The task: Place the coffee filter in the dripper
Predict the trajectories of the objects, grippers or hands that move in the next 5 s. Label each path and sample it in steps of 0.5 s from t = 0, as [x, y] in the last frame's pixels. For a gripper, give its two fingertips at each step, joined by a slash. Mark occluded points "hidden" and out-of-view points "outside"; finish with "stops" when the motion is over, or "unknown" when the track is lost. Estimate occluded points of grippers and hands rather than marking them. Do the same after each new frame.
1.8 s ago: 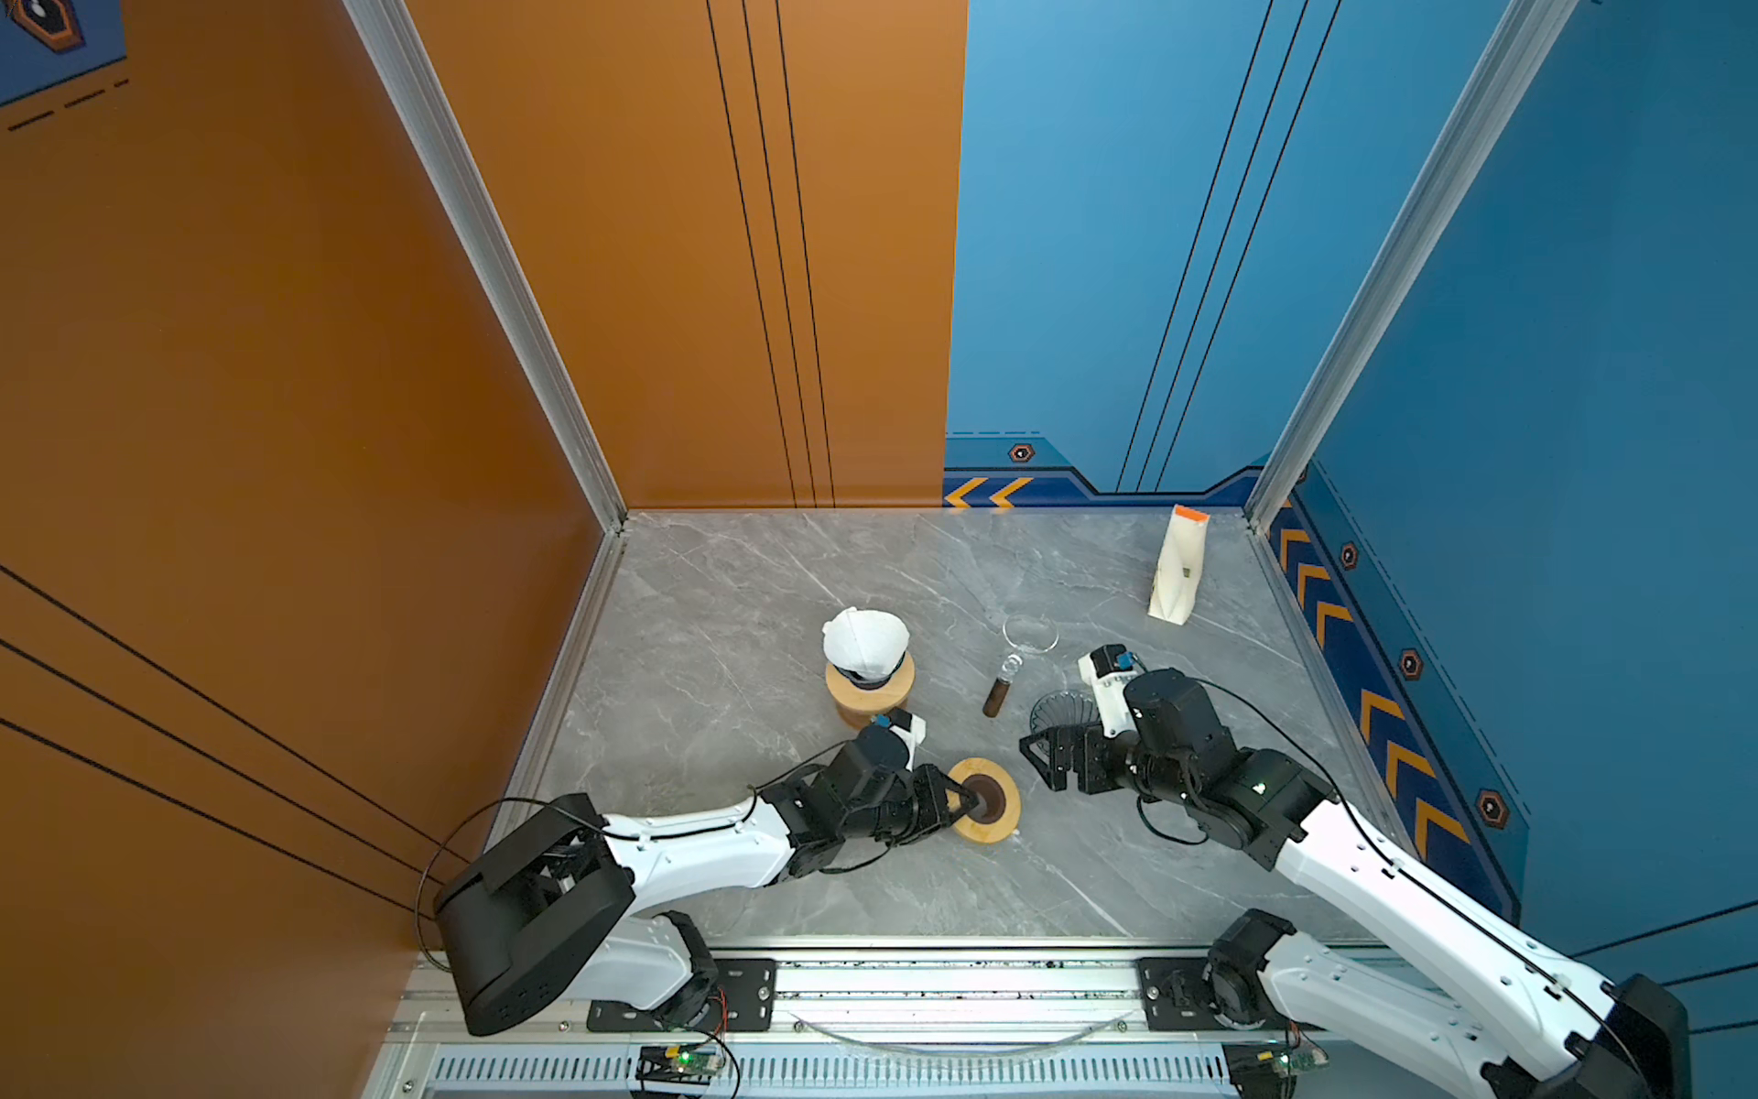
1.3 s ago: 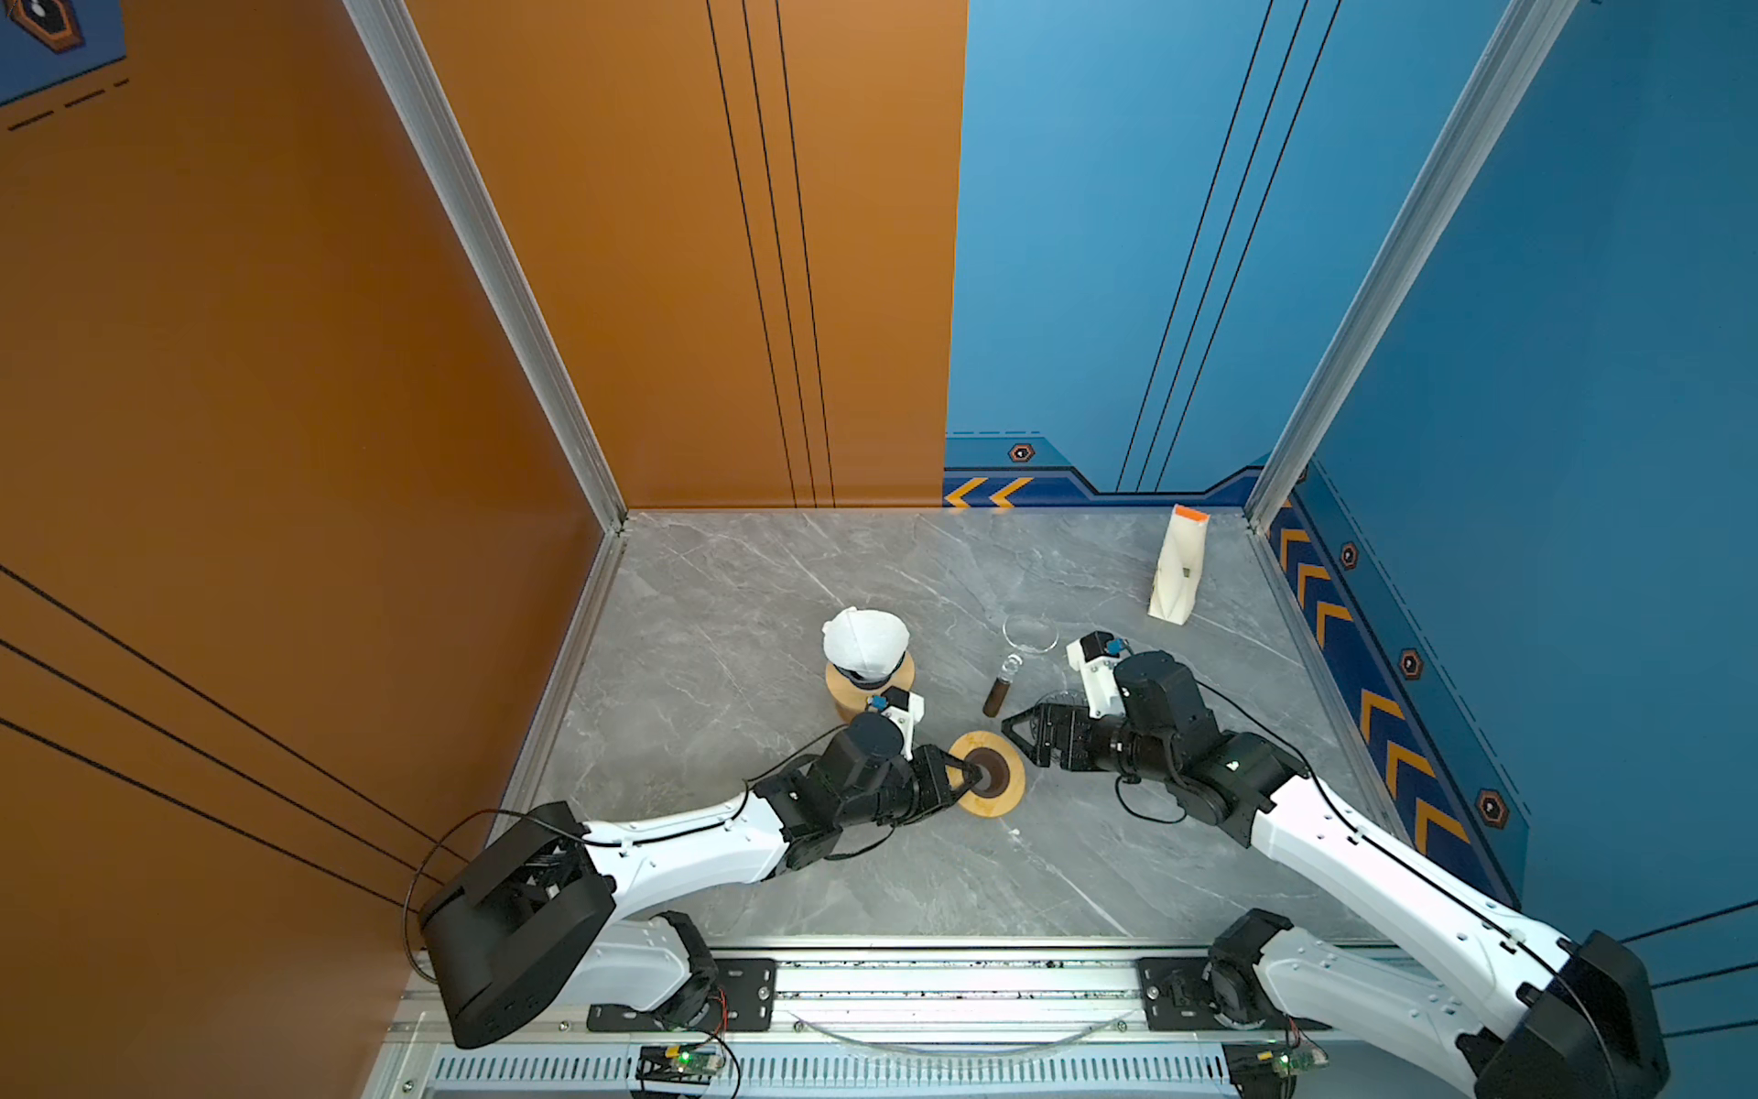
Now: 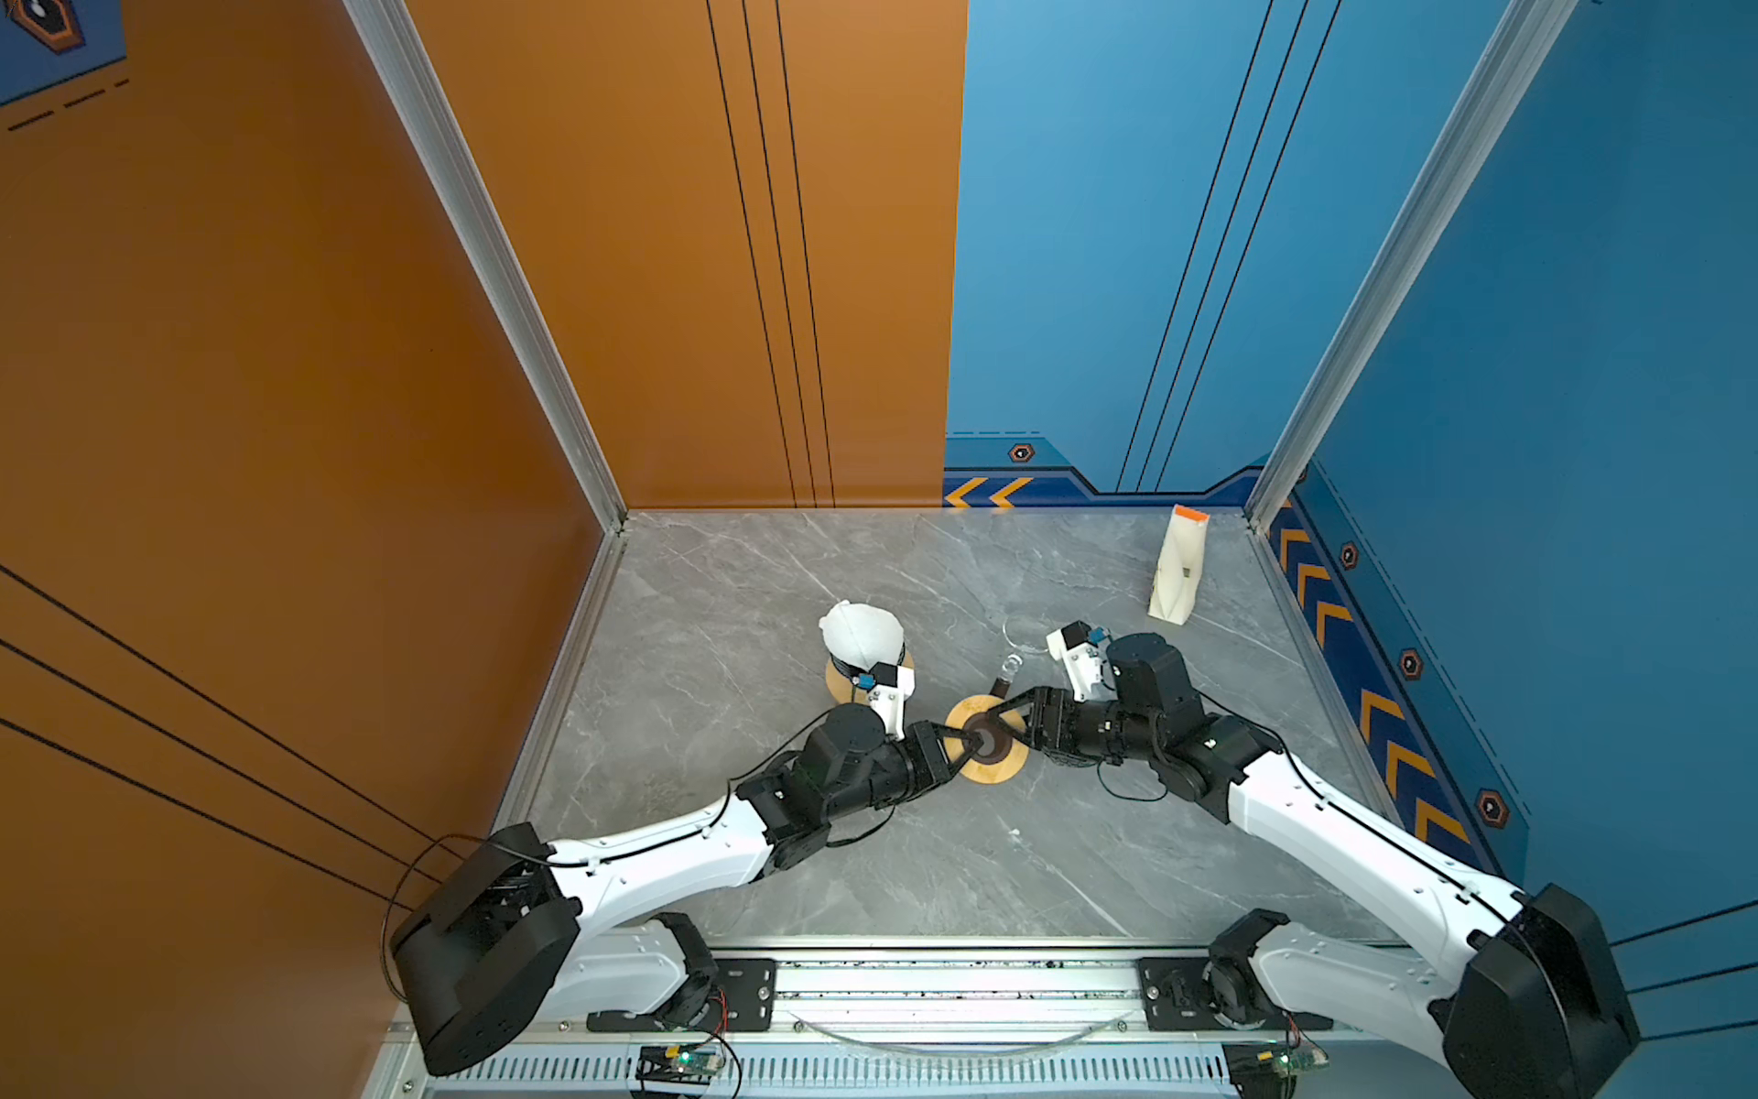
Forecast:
wooden ring holder: [986, 739] [986, 739] [983, 736] [978, 730] [980, 725] [995, 695] [1020, 641] [1043, 630] [1033, 631] stops
robot's left gripper: [973, 746]/[981, 741] [973, 749]/[981, 745] [969, 743]/[978, 737] [964, 745]/[977, 736] [957, 748]/[980, 735] [952, 745]/[990, 728] [942, 707]/[1003, 710] [880, 685]/[947, 695] [857, 674]/[923, 679] stops
robot's right gripper: [991, 717]/[1017, 725] [984, 724]/[1006, 730] [986, 719]/[998, 723] [985, 714]/[993, 718] [992, 703]/[996, 705] [1007, 676]/[1010, 678] [1041, 620]/[1043, 622] [1061, 611]/[1064, 613] [1049, 616]/[1052, 619] stops

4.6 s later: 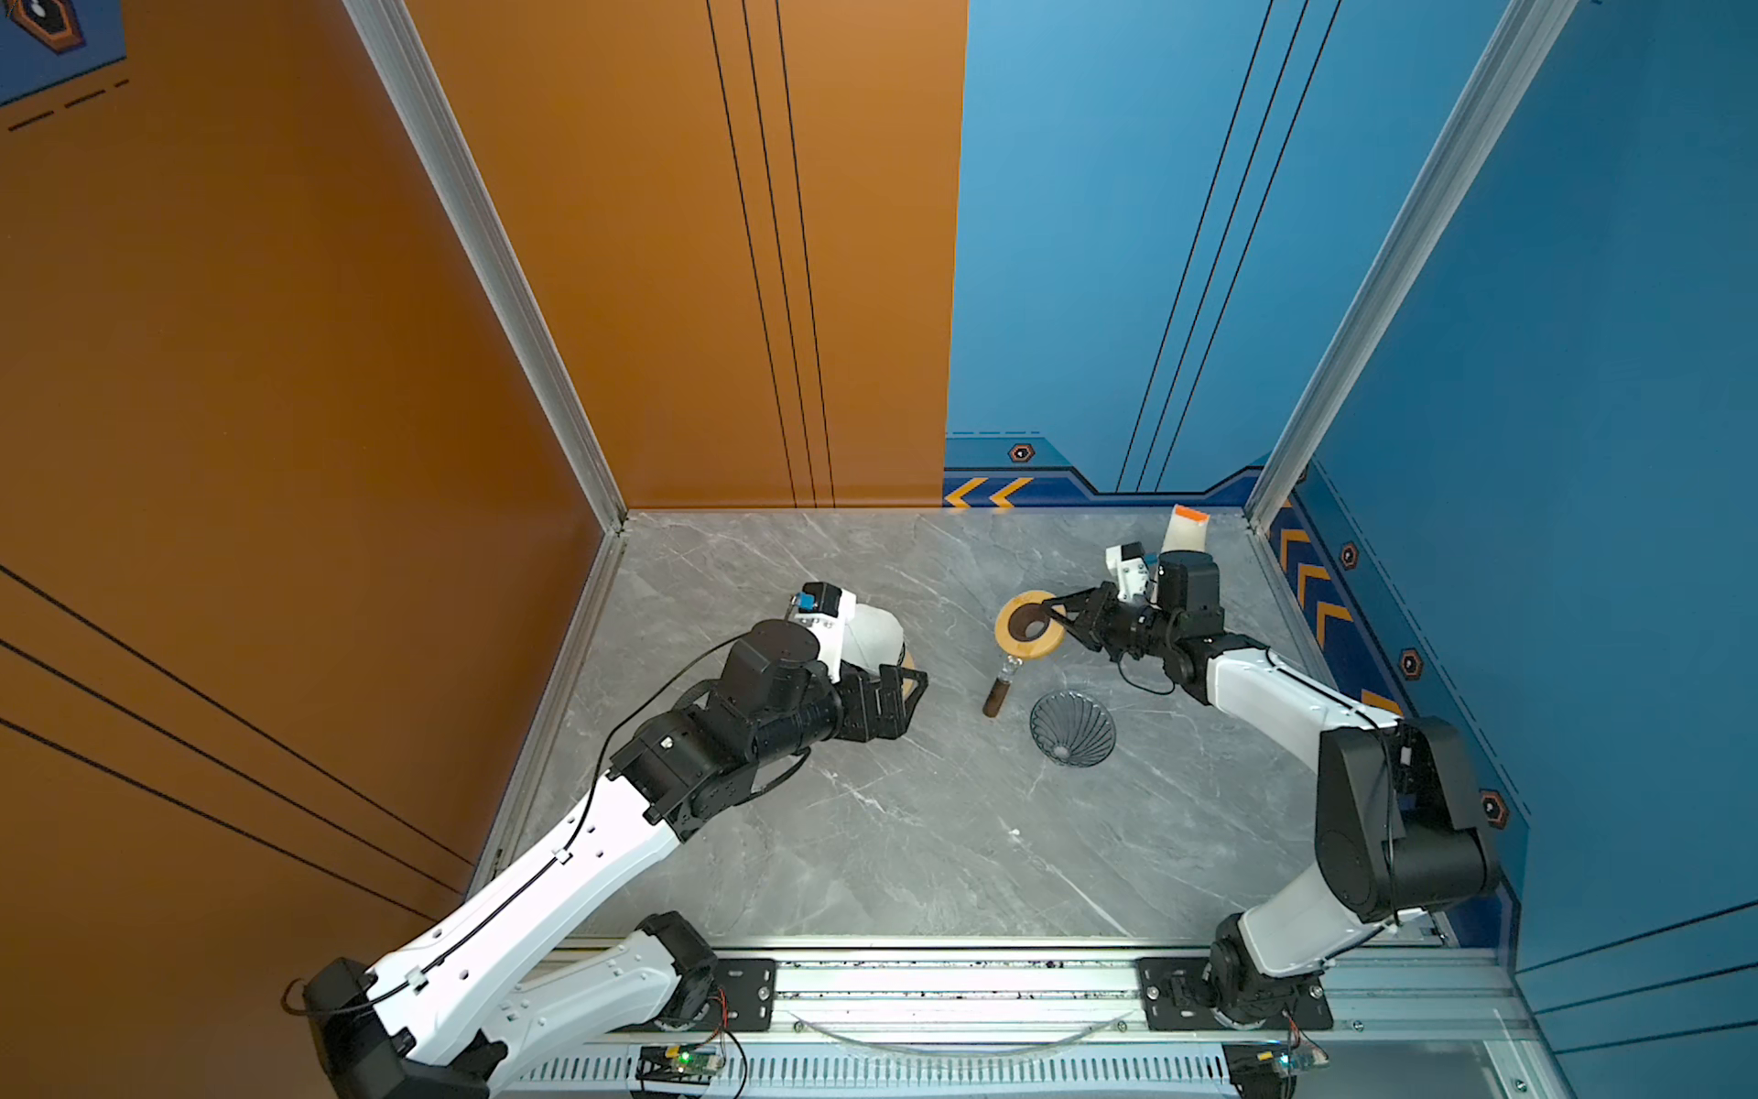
ribbed glass dripper: [1071, 728] [1071, 728] [1071, 728] [1071, 728] [1071, 728] [1071, 728] [1071, 728] [1071, 728] [1070, 727] [1070, 722] [1081, 674]
robot's right gripper: [1046, 607]/[1048, 610] [1047, 609]/[1049, 612] [1050, 609]/[1055, 618] [1064, 611]/[1072, 624] [1095, 616]/[1112, 628] [1122, 671]/[1149, 680] [1101, 725]/[1131, 733] [1091, 734]/[1115, 741] [1094, 736]/[1104, 739] [1098, 728]/[1100, 729] [1113, 691]/[1115, 692]

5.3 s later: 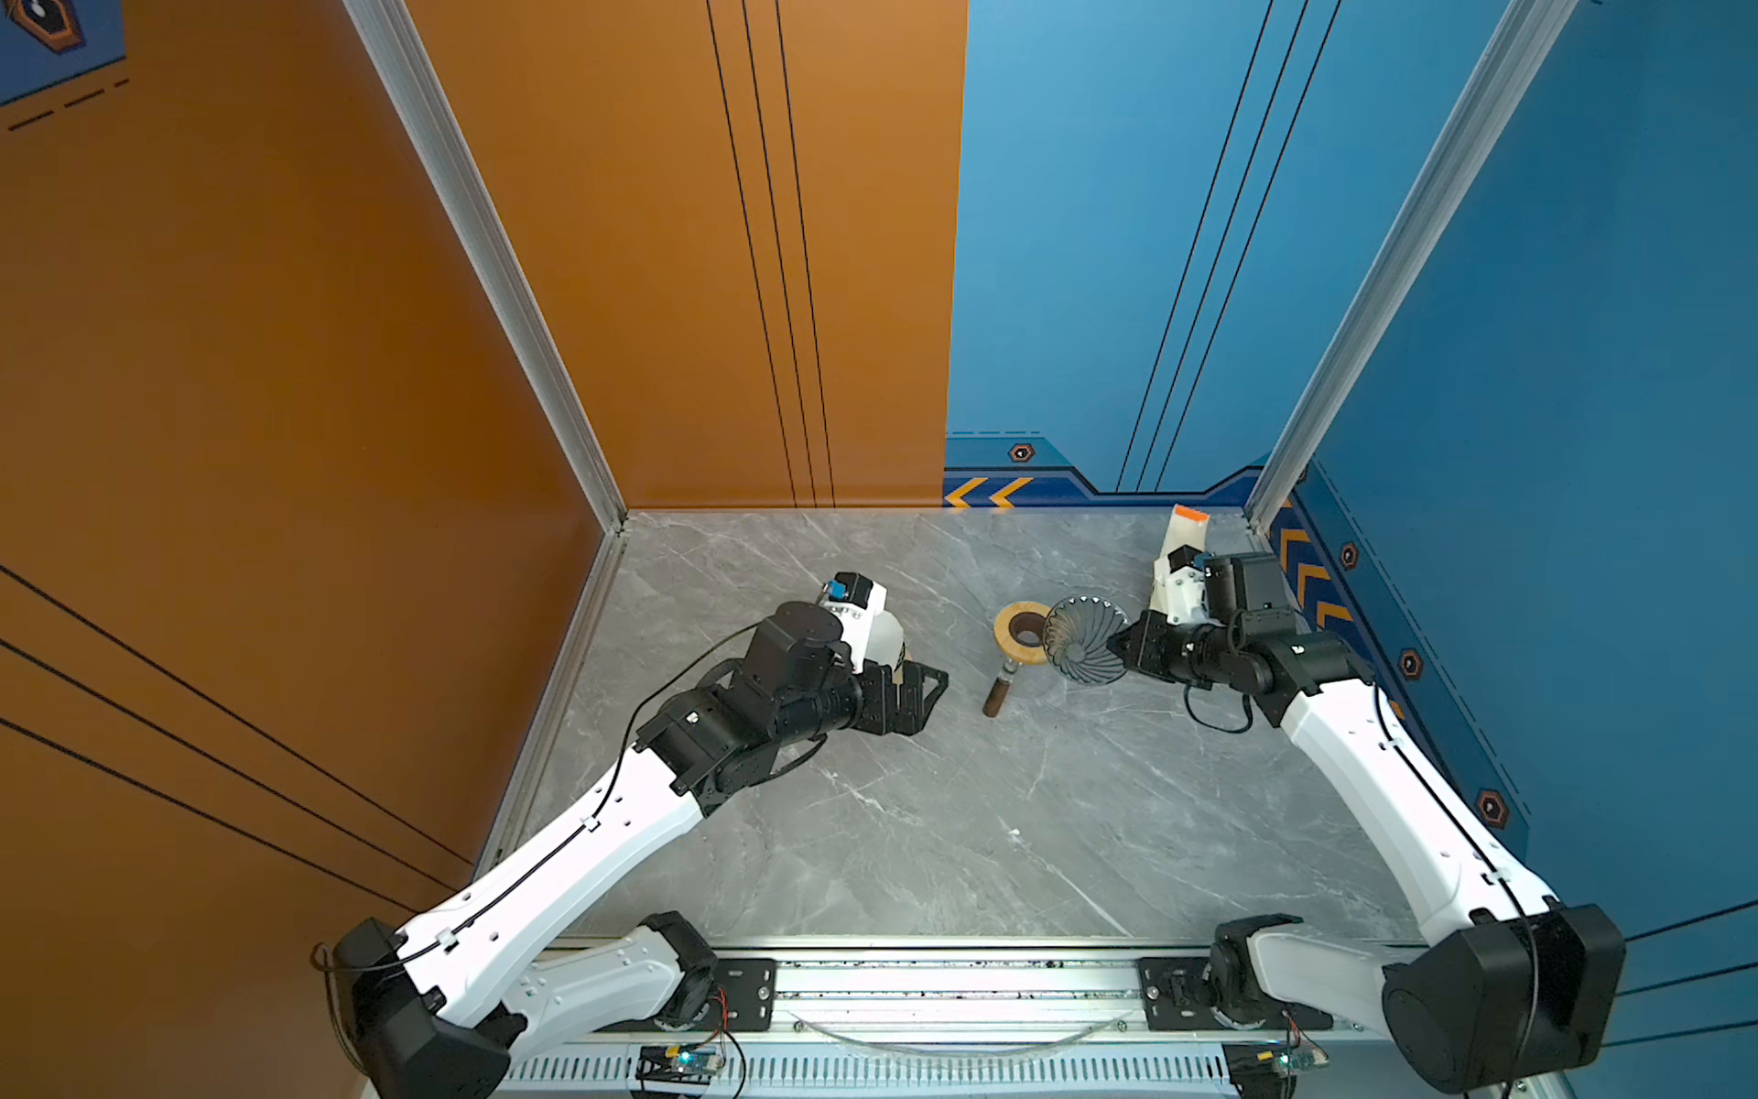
ribbed glass dripper: [1088, 640] [1060, 617] [1038, 607] stops
robot's left gripper: [881, 670]/[946, 682] [874, 656]/[940, 665] [879, 646]/[946, 655] [920, 595]/[987, 606] [962, 555]/[1026, 563] [977, 563]/[1032, 567] [987, 576]/[1022, 579] [991, 582]/[1021, 584] stops
robot's right gripper: [1113, 643]/[1115, 644] [1078, 611]/[1080, 612] [1063, 610]/[1065, 611] [1063, 609]/[1065, 610] [1064, 604]/[1067, 606] [1056, 586]/[1077, 594] [1064, 587]/[1080, 592] stops

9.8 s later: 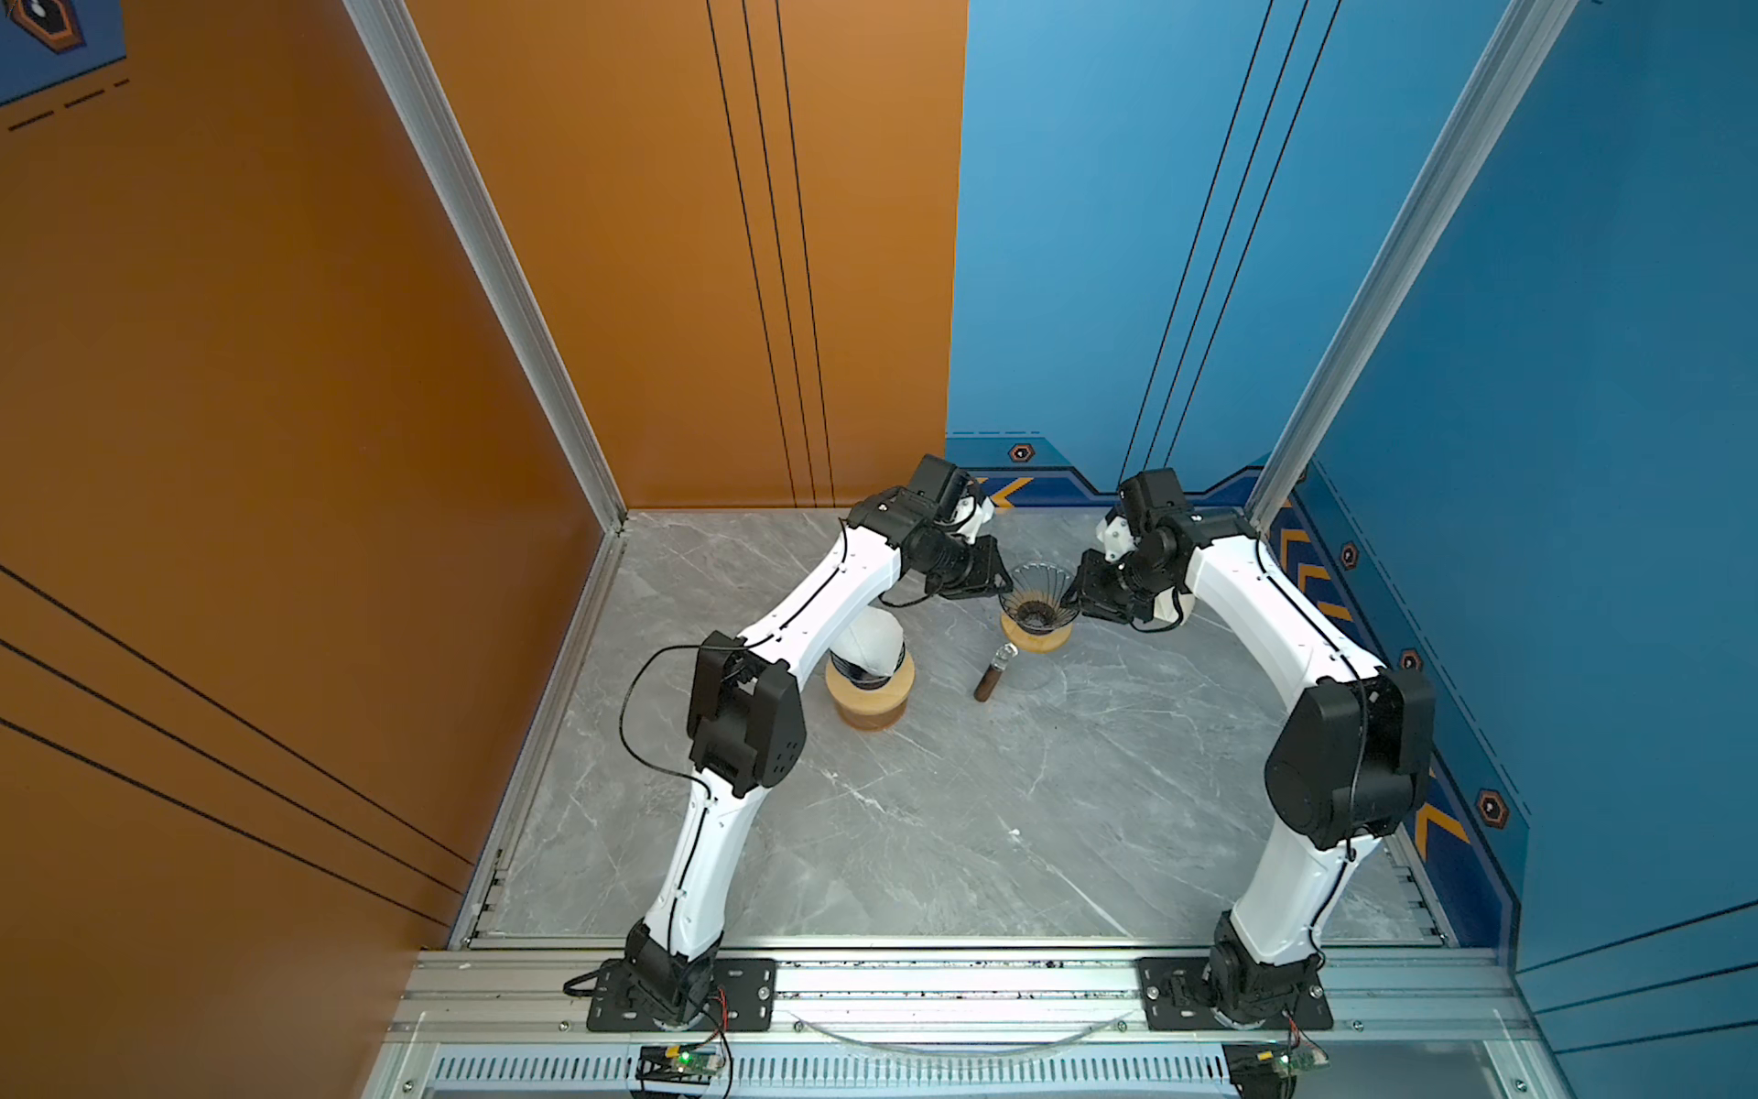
robot's left gripper: [997, 589]/[1013, 587] [995, 585]/[1017, 582] [988, 564]/[1024, 562] [983, 554]/[1037, 566] [968, 593]/[1030, 610] [964, 588]/[1027, 605] stops
robot's right gripper: [1066, 604]/[1084, 611] [1069, 598]/[1097, 608] [1106, 574]/[1138, 580] [1158, 582]/[1191, 585] [1176, 578]/[1197, 579] [1179, 569]/[1198, 571] [1173, 572]/[1191, 574] [1171, 569]/[1185, 571] [1177, 567]/[1178, 567] [1181, 572]/[1183, 572] [1194, 554]/[1195, 554]

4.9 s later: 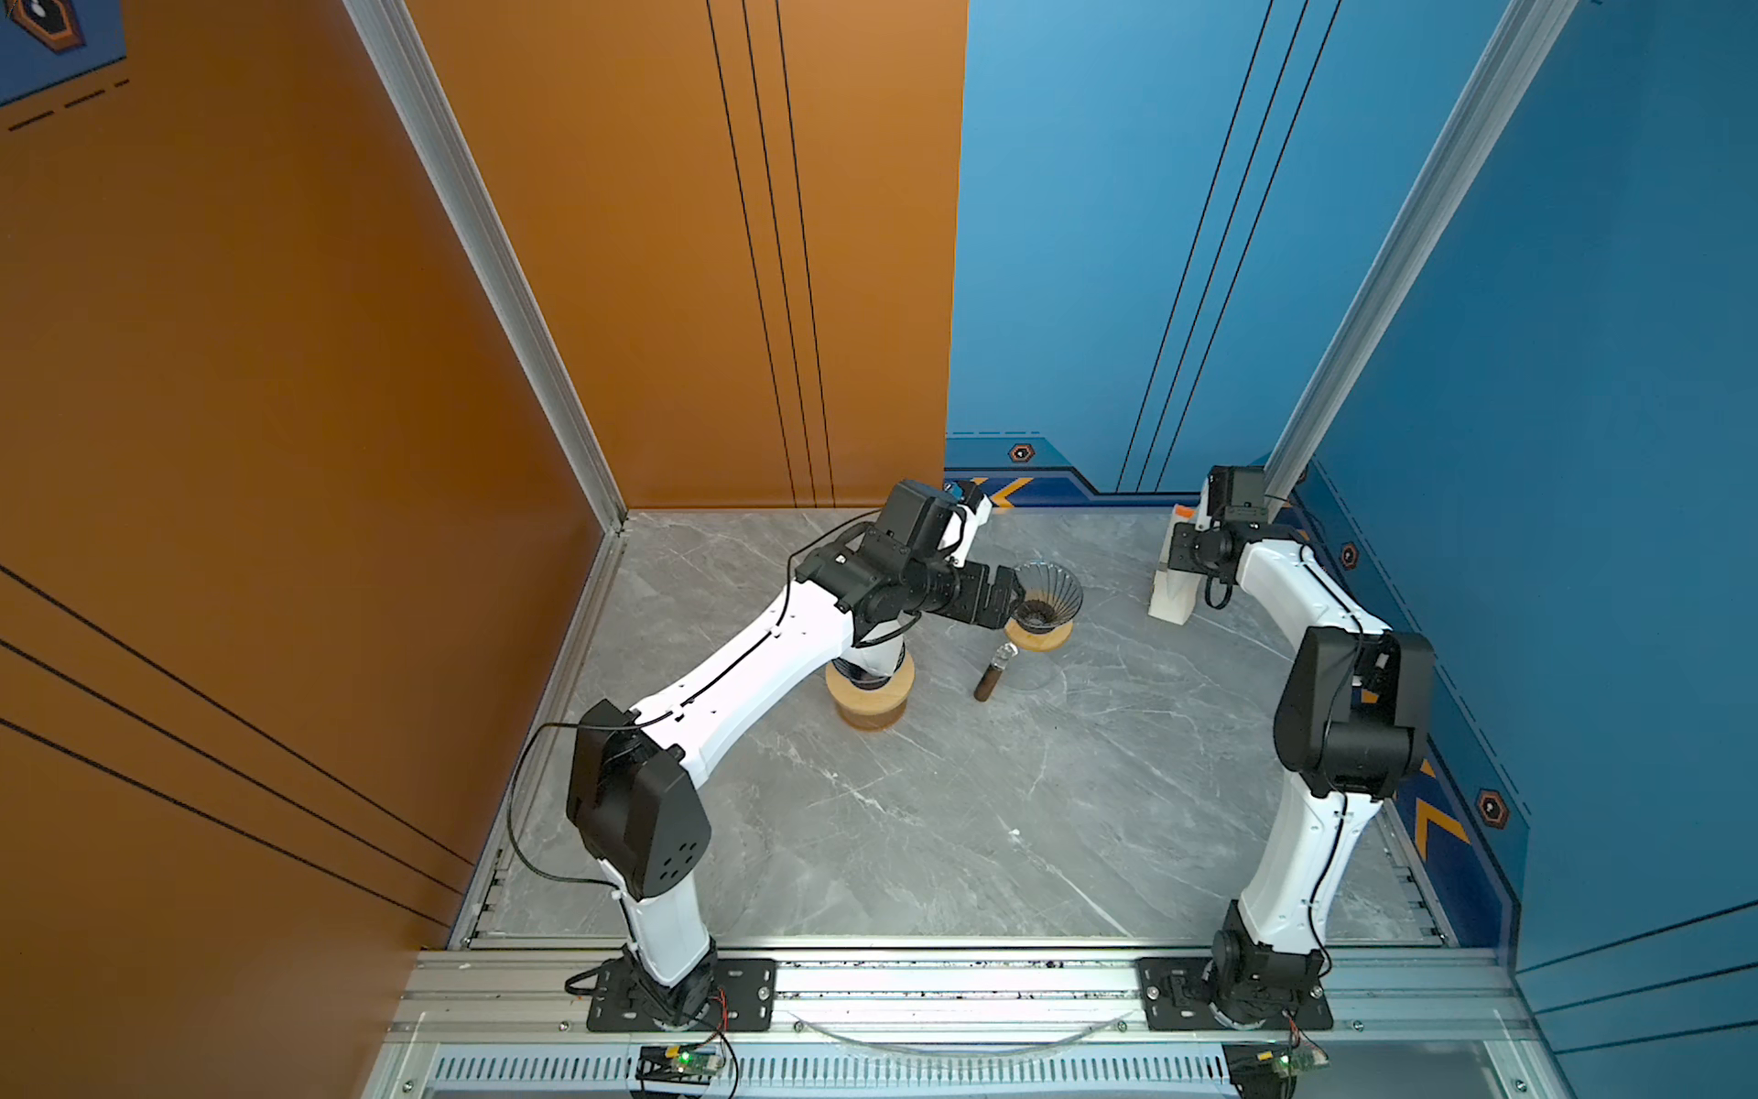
white paper coffee filter: [1178, 569] [1176, 563] [1156, 566] [1111, 574] [1070, 574] [1054, 582] [1048, 582] stops
robot's right gripper: [1194, 551]/[1195, 551] [1192, 556]/[1194, 556] [1163, 561]/[1164, 562] [1114, 570]/[1115, 570] [1072, 570]/[1073, 570] [1056, 585]/[1057, 585] [1050, 598]/[1052, 598] [1052, 590]/[1054, 590] [1043, 595]/[1045, 595] [1052, 579]/[1064, 580] [1068, 583]/[1085, 584]

